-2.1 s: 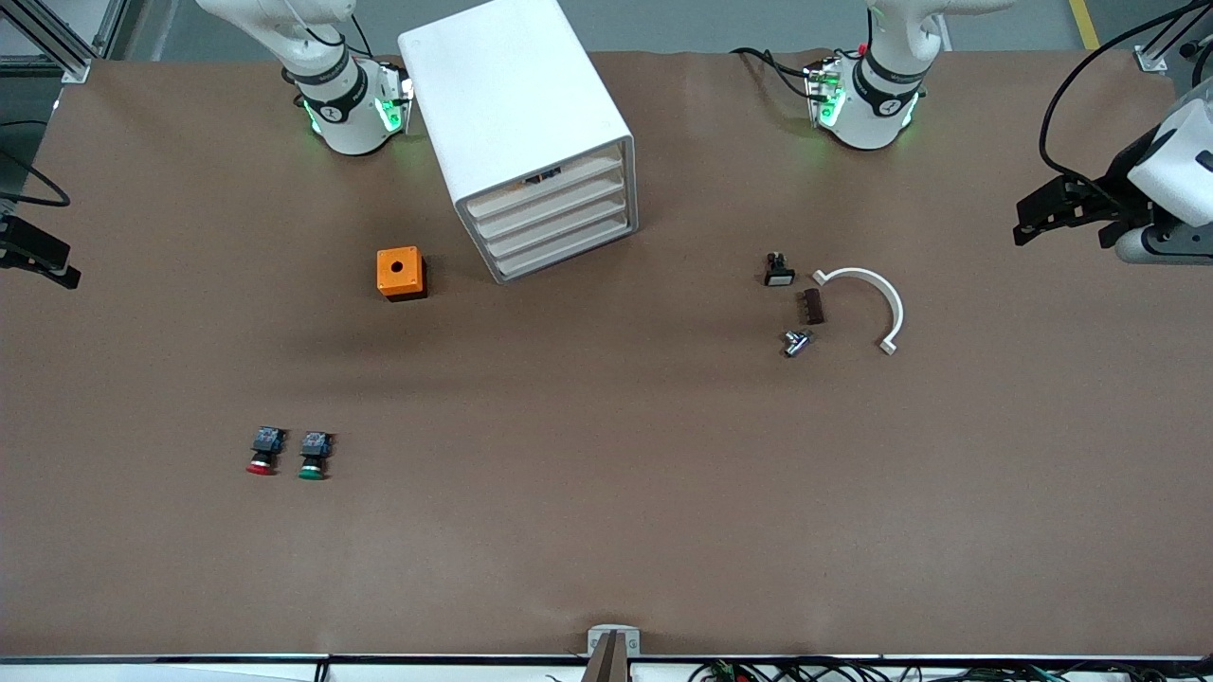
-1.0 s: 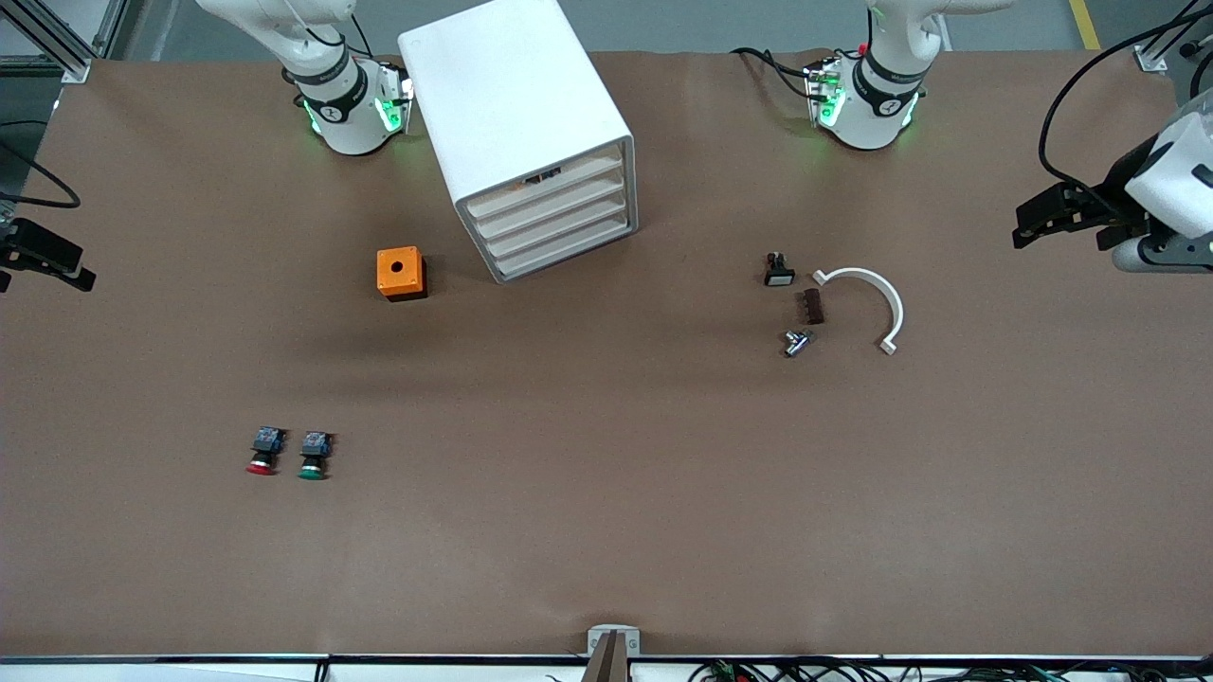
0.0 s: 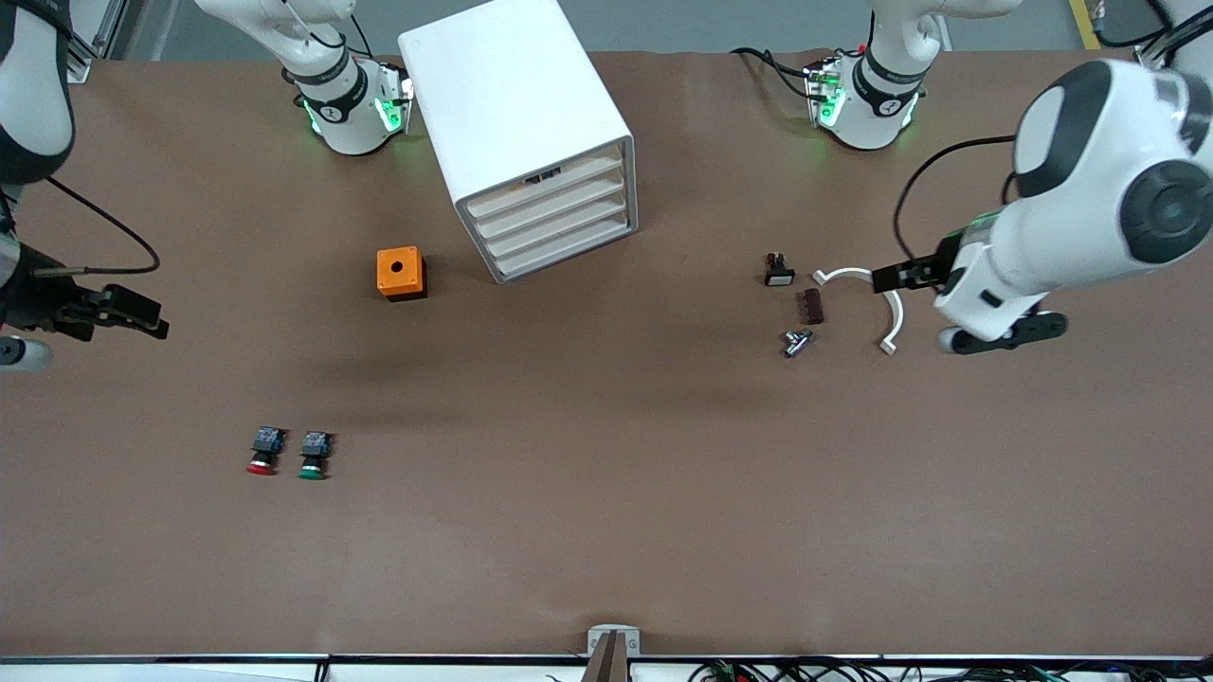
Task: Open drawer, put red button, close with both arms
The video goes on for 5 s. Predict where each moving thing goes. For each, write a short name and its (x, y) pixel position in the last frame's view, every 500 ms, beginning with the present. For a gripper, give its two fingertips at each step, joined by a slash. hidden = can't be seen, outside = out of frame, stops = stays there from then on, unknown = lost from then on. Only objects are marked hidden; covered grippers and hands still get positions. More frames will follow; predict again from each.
red push button: (265, 451) (265, 451) (265, 451) (265, 451) (265, 451) (265, 451) (264, 449) (262, 448) (251, 424) (260, 391) (282, 363)
white cabinet drawer: (529, 155) (529, 155) (529, 155) (529, 155) (529, 155) (529, 155) (529, 155) (529, 155) (530, 158) (544, 189) (558, 222)
robot's left gripper: (875, 284)/(939, 271) (734, 290)/(779, 250) (660, 266)/(691, 216) (635, 268)/(649, 220) (622, 261)/(629, 223) (602, 230)/(605, 206) (588, 200)/(591, 179) (582, 183)/(583, 172) (584, 184)/(585, 180) (595, 218)/(595, 212) (611, 260)/(611, 253)
robot's right gripper: (94, 335)/(164, 333) (150, 373)/(211, 372) (198, 402)/(253, 402) (230, 427)/(279, 429) (240, 433)/(287, 438) (250, 438)/(281, 441) (258, 440)/(278, 442) (259, 437)/(279, 439) (240, 410)/(261, 412) (251, 366)/(274, 370) (275, 339)/(299, 346)

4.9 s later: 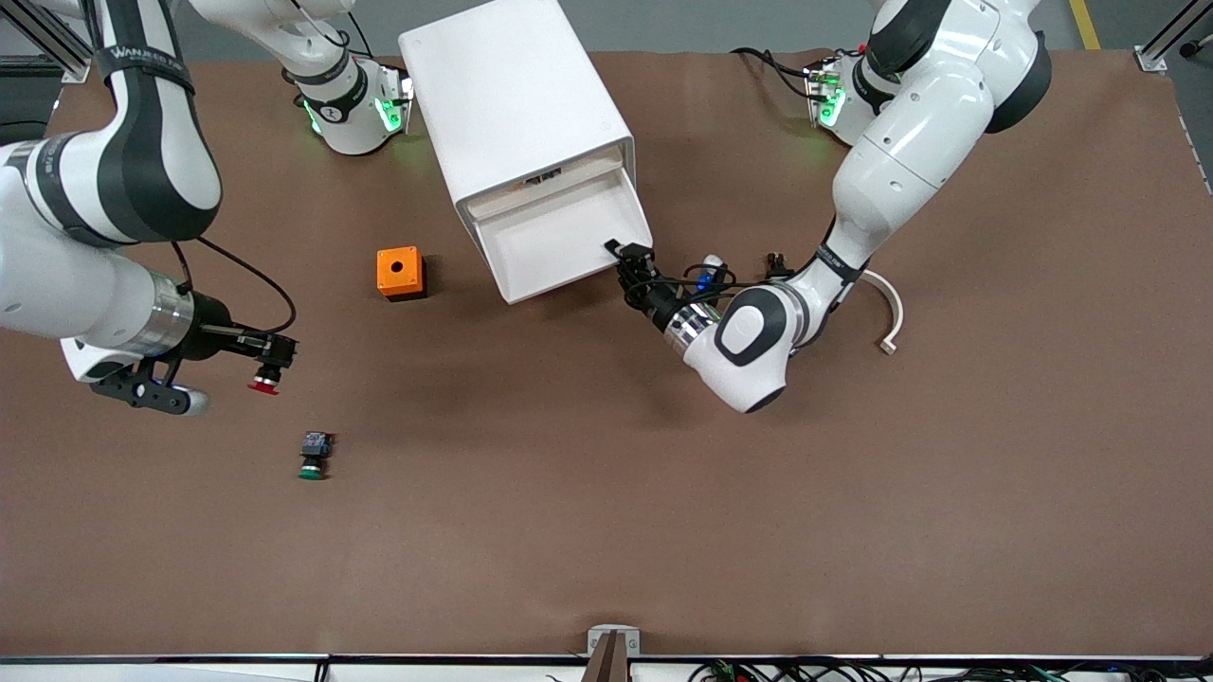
red push button: (271, 369) (310, 346) (365, 315) (450, 279) (511, 263) (549, 263) (573, 267) stops
robot's left gripper: (607, 250)/(607, 243) (615, 274)/(615, 265) (610, 292)/(617, 257) (596, 307)/(618, 257) (624, 327)/(659, 280) (649, 344)/(691, 306) (657, 371)/(702, 337) (635, 370)/(684, 343) (625, 359)/(673, 334) (611, 347)/(658, 321) (594, 327)/(642, 305)
robot's right gripper: (265, 346)/(289, 352) (308, 319)/(332, 329) (367, 287)/(389, 300) (449, 253)/(468, 271) (528, 242)/(542, 261) (557, 246)/(568, 265) (581, 250)/(590, 269) (572, 244)/(587, 280) (529, 263)/(553, 309) (445, 278)/(483, 322) (346, 300)/(390, 342)

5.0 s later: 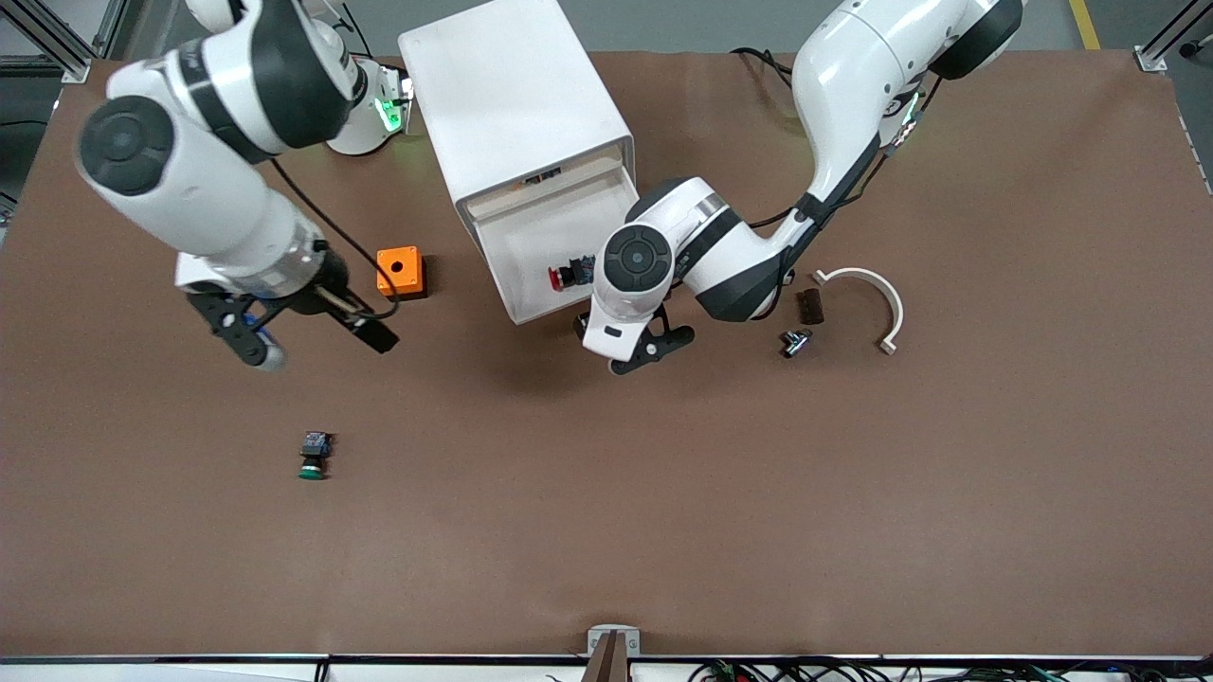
red push button: (574, 273) (573, 270) (565, 252) (555, 228) (546, 204) stops
white cabinet drawer: (563, 235) (562, 232) (554, 214) (543, 189) (533, 164) stops
robot's left gripper: (594, 327)/(643, 305) (582, 311)/(629, 289) (570, 291)/(617, 268) (553, 264)/(598, 240) (537, 239)/(580, 213) (534, 234)/(576, 206) (534, 247)/(576, 218) (581, 298)/(628, 266) (705, 300)/(761, 274) (803, 291)/(866, 273) (946, 241)/(1016, 236)
robot's right gripper: (347, 300)/(392, 342) (218, 306)/(273, 333) (98, 281)/(165, 288) (49, 280)/(129, 277) (13, 276)/(93, 274) (14, 270)/(94, 269) (3, 264)/(86, 263) stops

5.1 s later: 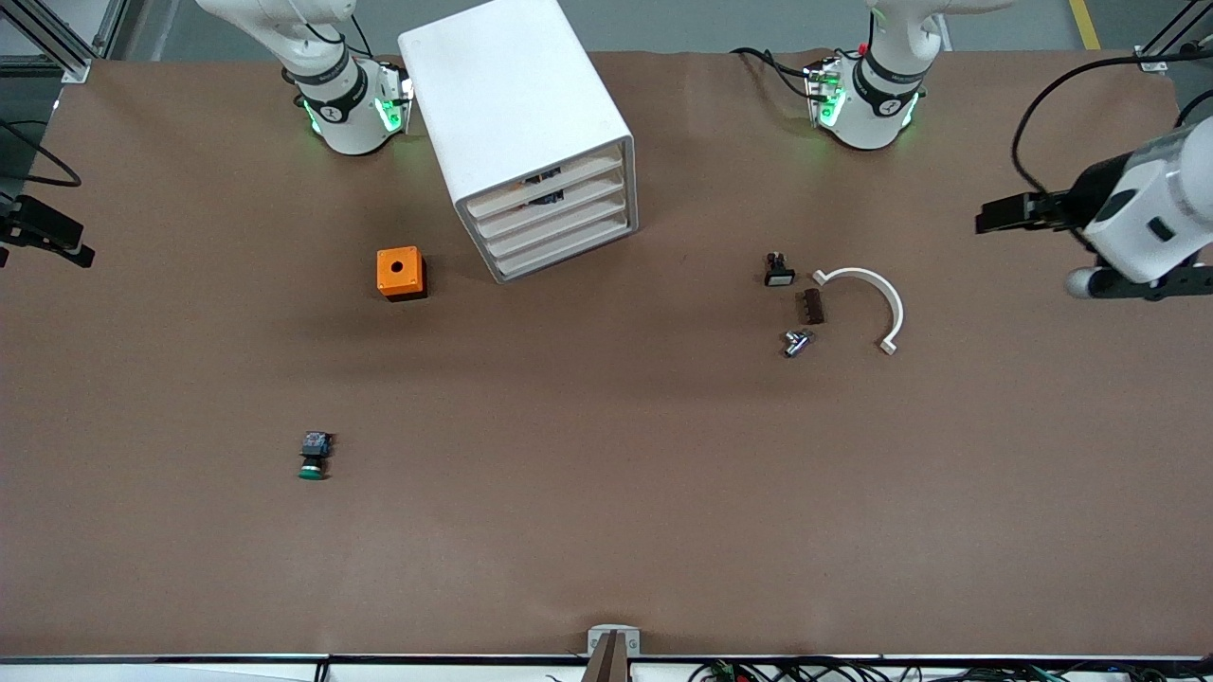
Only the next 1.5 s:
robot's left gripper: (980, 225)/(1051, 223) (1032, 209)/(1099, 209) (1025, 236)/(1096, 238) (1018, 233)/(1093, 233)

